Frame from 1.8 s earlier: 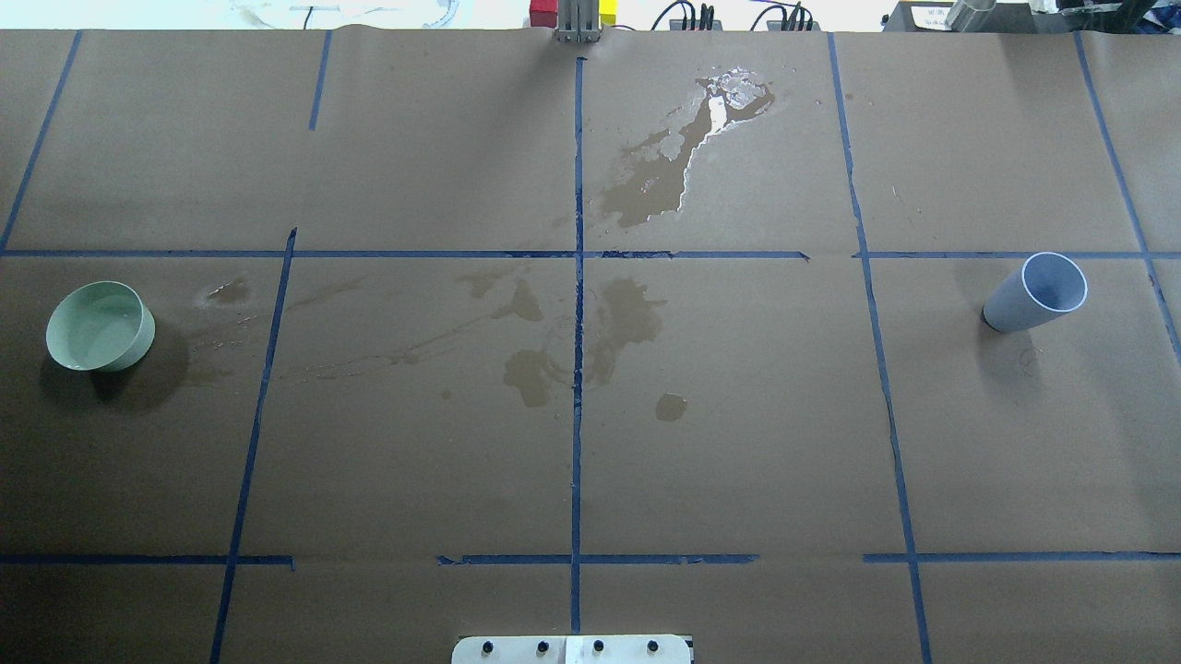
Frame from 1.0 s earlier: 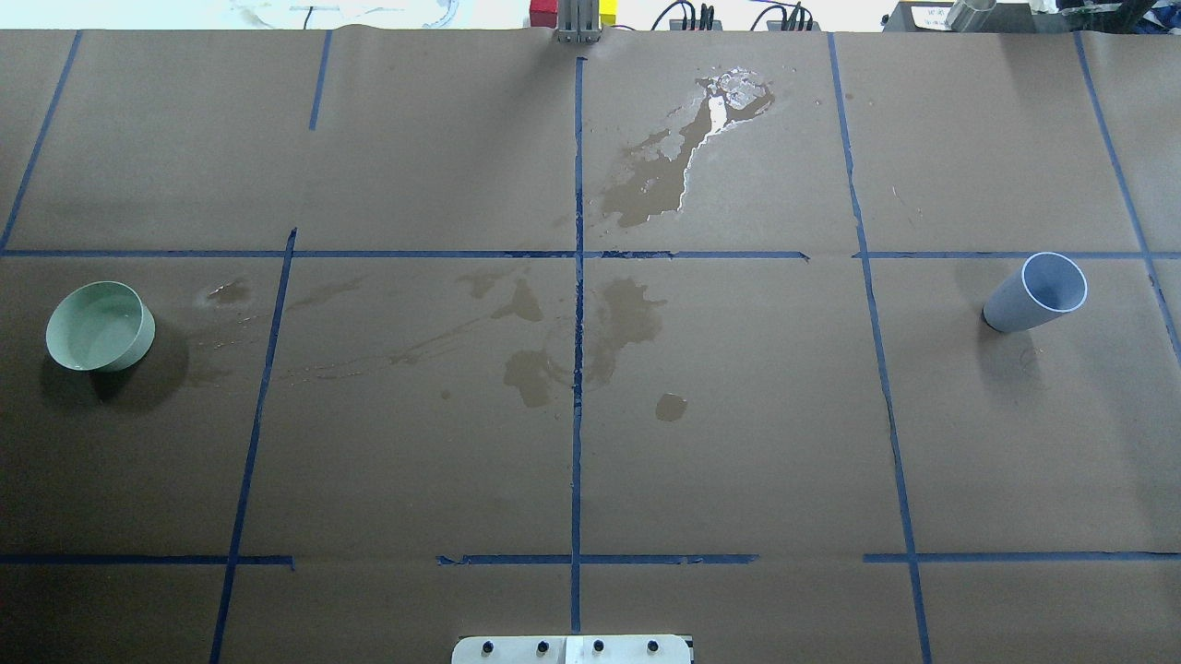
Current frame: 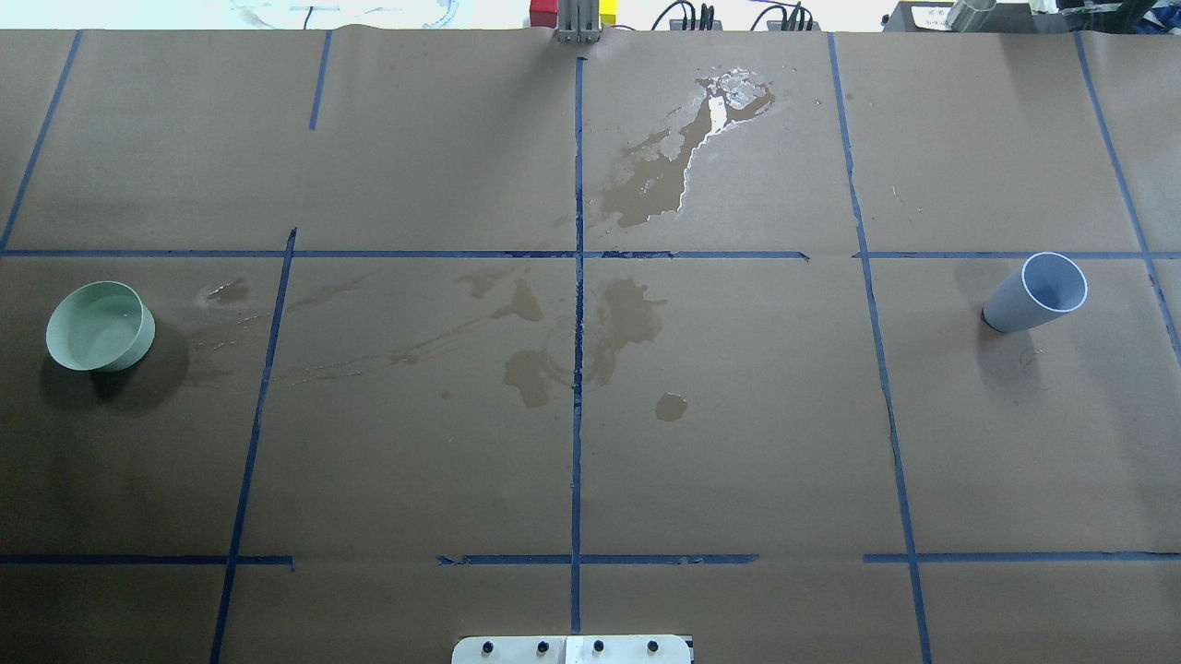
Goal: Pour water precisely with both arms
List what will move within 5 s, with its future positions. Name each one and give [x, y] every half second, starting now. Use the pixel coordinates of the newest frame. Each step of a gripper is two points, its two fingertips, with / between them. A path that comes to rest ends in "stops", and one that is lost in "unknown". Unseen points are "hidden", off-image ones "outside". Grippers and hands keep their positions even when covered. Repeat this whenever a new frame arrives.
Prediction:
pale green bowl: [100, 326] [100, 326] [100, 326] [100, 326] [105, 327] [160, 312] [298, 279] [430, 294] [557, 306] [573, 318] [581, 326]
robot's left gripper: outside outside/[2, 292] [6, 326]/[65, 325] [36, 340]/[82, 340] [71, 344]/[74, 344] [110, 310]/[112, 310] [252, 292]/[254, 292] [424, 320]/[427, 319] [511, 325]/[513, 324] [538, 339]/[541, 339] [534, 345]/[553, 340]

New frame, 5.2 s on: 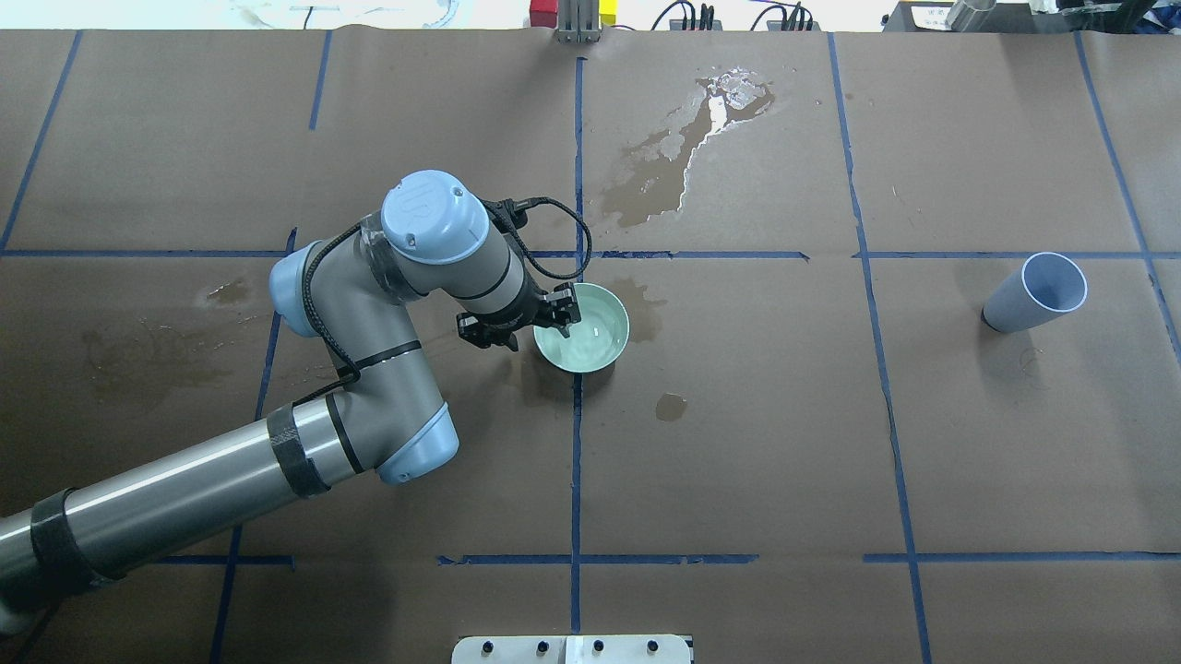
robot's left gripper: [524, 346]/[560, 337] [468, 328]/[535, 310] [336, 308]/[409, 298] [276, 299]/[350, 294] stops
robot's right gripper: outside outside outside outside [1142, 254]/outside [1077, 323]/[1147, 315] [1025, 356]/[1093, 350] [998, 369]/[1067, 363] [993, 356]/[1058, 350] [988, 336]/[1055, 328] [986, 308]/[1053, 302]

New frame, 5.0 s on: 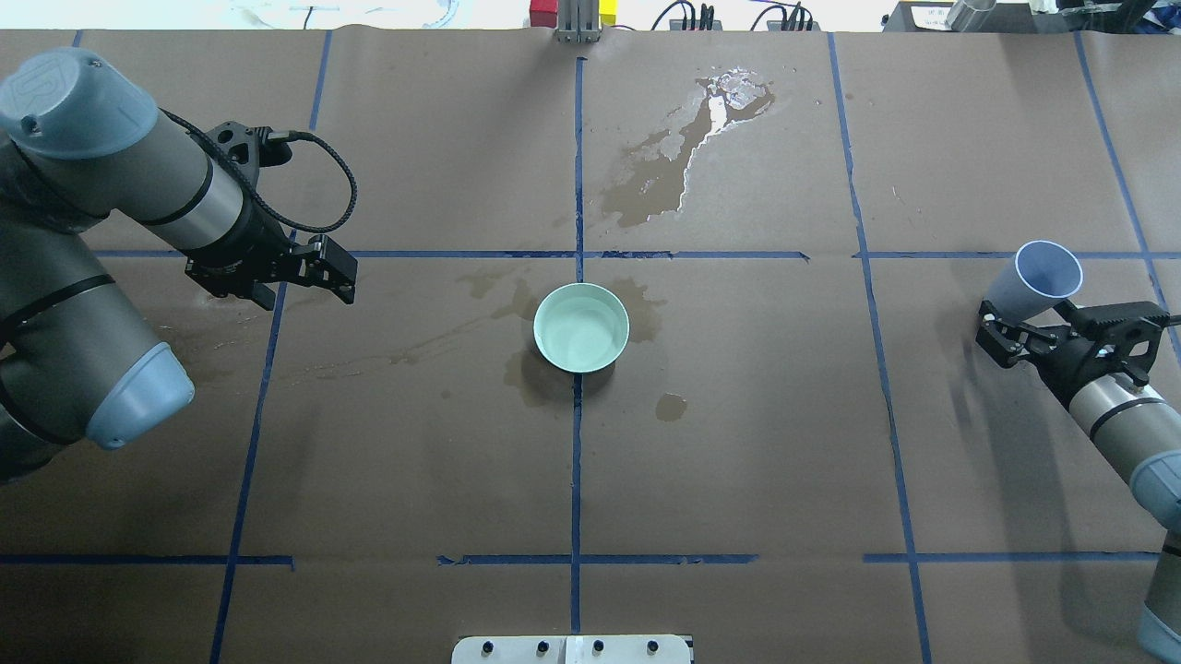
tall blue cup: [1031, 284] [1029, 278] [1027, 272] [1025, 265] [1022, 258] [985, 237] [948, 216] [859, 222] [795, 229] [678, 236] [668, 250]
robot's right gripper: [986, 307]/[1053, 301] [992, 288]/[1059, 283] [988, 270]/[1055, 266] [983, 262]/[1039, 260] [981, 255]/[1036, 251] [959, 230]/[1017, 220] [918, 220]/[978, 203] [810, 224]/[869, 206] [702, 239]/[763, 219] [658, 235]/[714, 204] [654, 250]/[701, 214]

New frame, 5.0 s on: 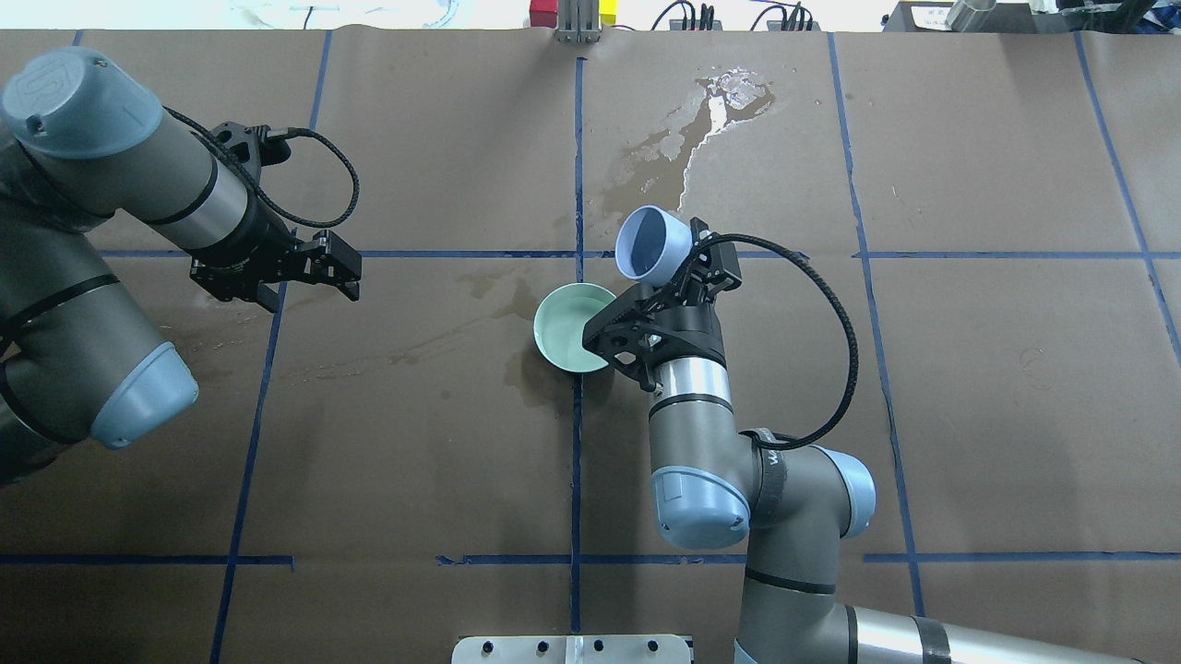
robot's right gripper: [654, 250]/[701, 214] [661, 260]/[694, 219] [671, 263]/[691, 220] [681, 262]/[691, 219] [683, 261]/[690, 218] [684, 260]/[689, 217] [680, 260]/[685, 216] [676, 260]/[680, 216] stops

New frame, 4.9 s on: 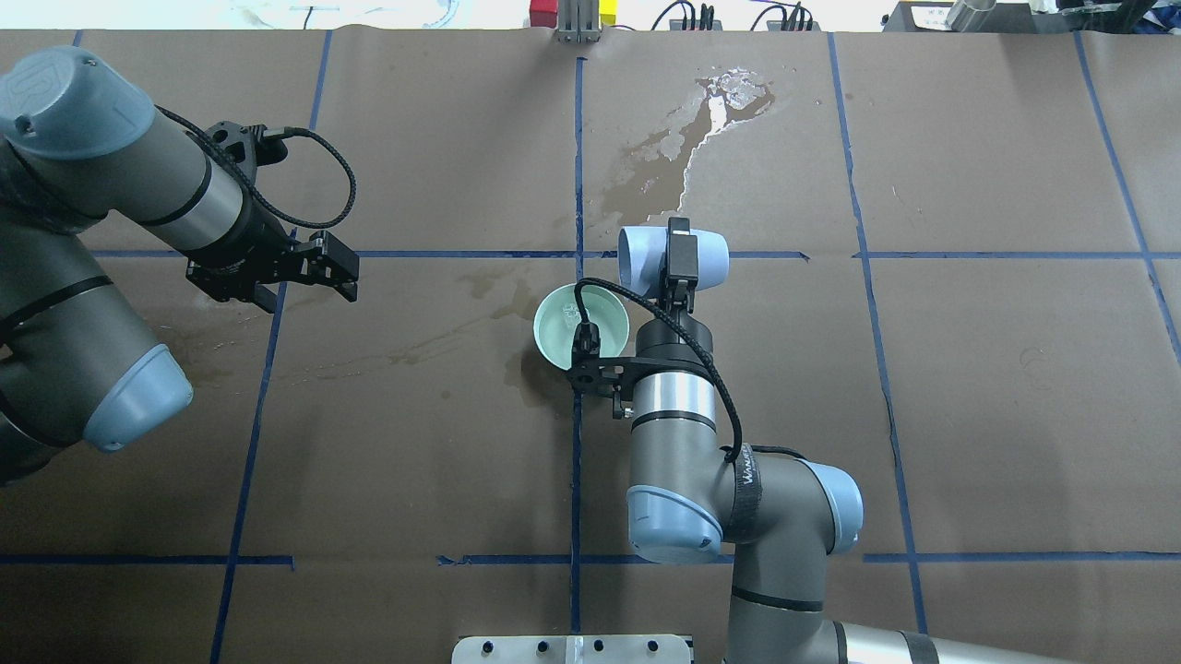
tall blue cup: [672, 260] [664, 247] [661, 234] [689, 230] [782, 229] [916, 242] [994, 251] [1016, 254] [1029, 258] [1023, 262] [1022, 268]
robot's right gripper: [672, 256]/[682, 213] [663, 244]/[687, 198] [641, 239]/[694, 202] [647, 232]/[711, 213] [763, 233]/[825, 223] [891, 239]/[952, 234] [958, 250]/[1014, 247] [993, 249]/[1051, 246] [992, 250]/[1049, 247] stops

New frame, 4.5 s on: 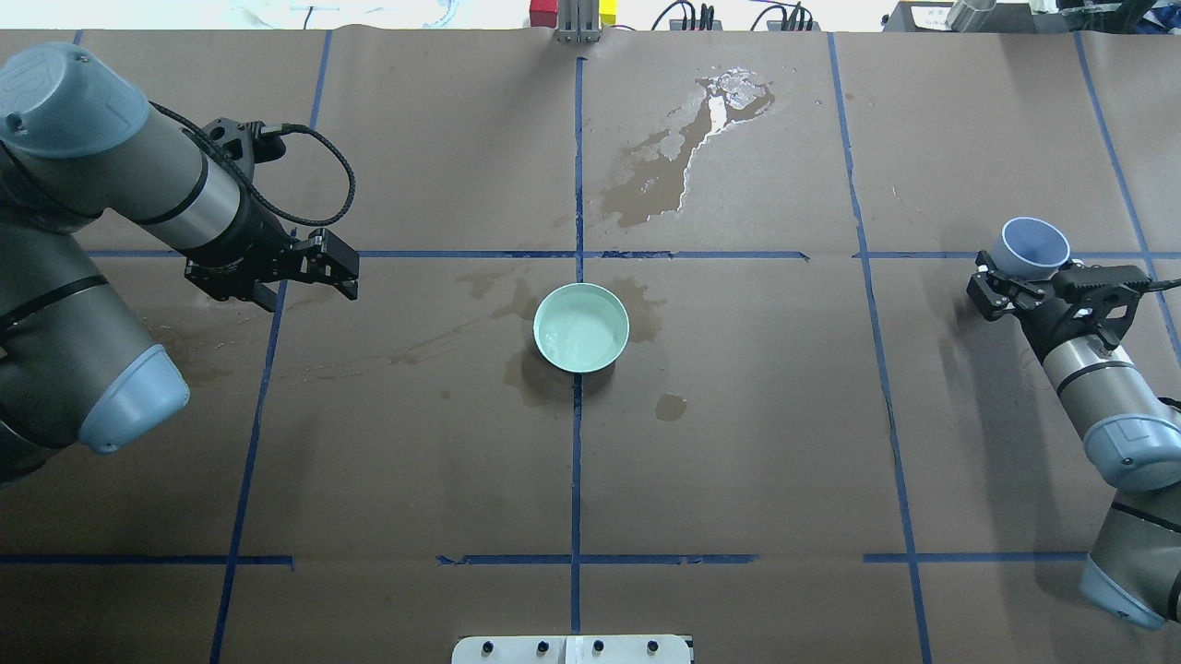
robot's left gripper: [279, 304]/[353, 294] [278, 304]/[353, 293] [277, 303]/[351, 293] [276, 303]/[351, 293] [277, 303]/[352, 293] [278, 304]/[353, 293] [279, 304]/[354, 293] [282, 302]/[357, 292] [294, 298]/[368, 287] [318, 299]/[393, 286] [360, 313]/[435, 303]
robot's right gripper: [985, 252]/[1053, 248] [983, 252]/[1053, 248] [972, 273]/[1040, 268] [974, 315]/[1039, 307] [1018, 353]/[1079, 341] [1065, 367]/[1124, 353] [1105, 354]/[1165, 339] [1177, 310]/outside outside outside outside

